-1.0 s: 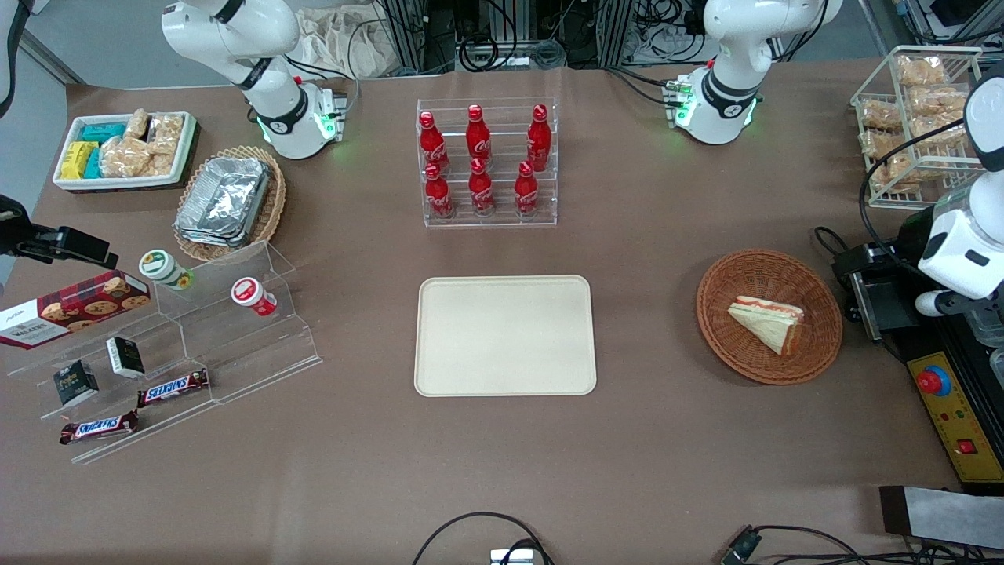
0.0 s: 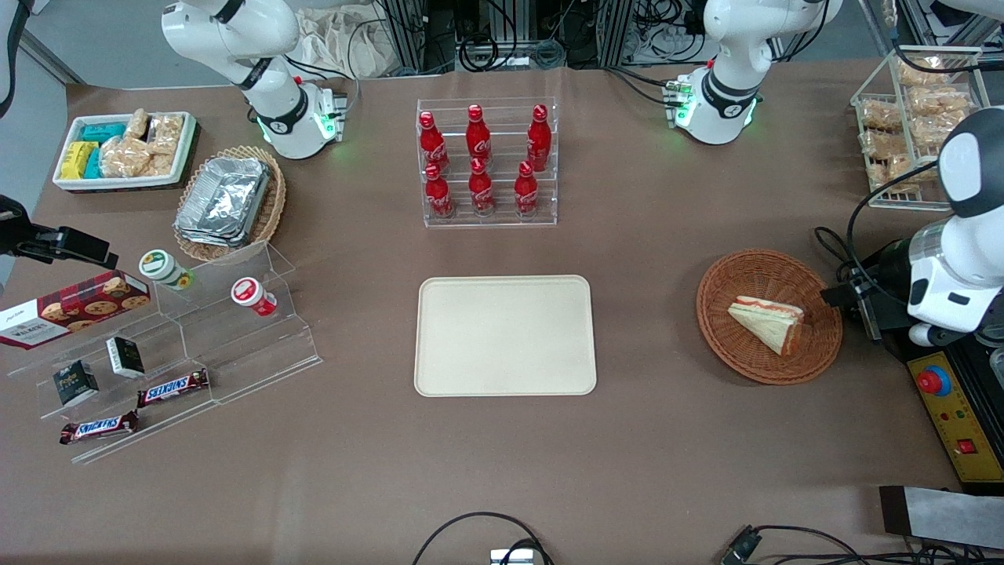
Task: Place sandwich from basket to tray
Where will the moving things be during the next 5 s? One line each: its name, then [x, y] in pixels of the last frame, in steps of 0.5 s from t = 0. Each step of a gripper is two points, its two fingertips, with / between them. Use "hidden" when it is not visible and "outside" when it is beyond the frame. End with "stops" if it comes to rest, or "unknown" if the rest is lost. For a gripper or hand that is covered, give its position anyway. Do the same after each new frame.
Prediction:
triangular sandwich: [769, 323] [769, 323] [769, 323] [768, 323] [768, 320] [759, 311] [697, 320] [635, 328] hidden hidden hidden
gripper: [825, 295]/[873, 272] [805, 329]/[839, 301] [785, 332]/[817, 305] [773, 336]/[802, 310] [771, 327]/[789, 311] [793, 316]/[806, 307] [772, 322]/[783, 319] [639, 343]/[649, 342] [589, 347]/[598, 346] [568, 337]/[577, 336] [561, 336]/[595, 332]

